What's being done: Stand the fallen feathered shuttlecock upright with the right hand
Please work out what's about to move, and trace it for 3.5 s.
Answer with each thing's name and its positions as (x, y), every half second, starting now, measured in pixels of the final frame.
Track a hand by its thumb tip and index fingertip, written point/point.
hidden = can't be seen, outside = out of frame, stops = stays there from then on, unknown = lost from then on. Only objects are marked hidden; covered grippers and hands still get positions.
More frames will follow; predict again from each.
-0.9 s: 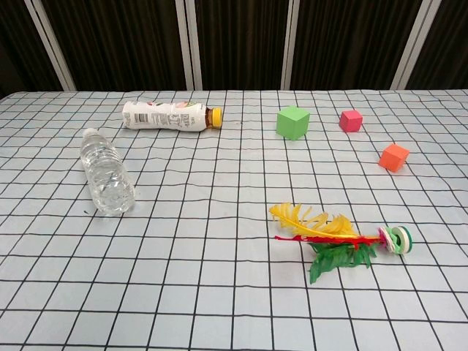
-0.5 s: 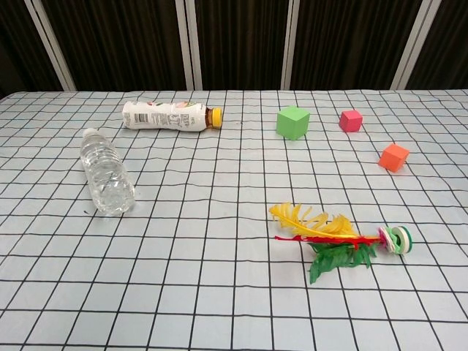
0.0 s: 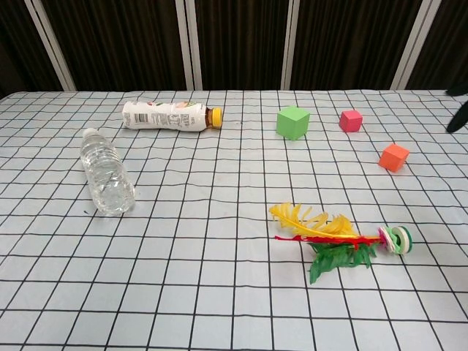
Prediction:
colorful feathered shuttlecock: (341, 240) (341, 240) (341, 240) (341, 241) (335, 241) (356, 201) (372, 177) (380, 173)
five-fingered robot hand: (467, 183)/(448, 131) (338, 225)/(319, 195) (309, 246)/(297, 223) (293, 251)/(289, 240) (289, 236)/(289, 231) (339, 159)/(338, 155) (419, 137)/(399, 106) outside

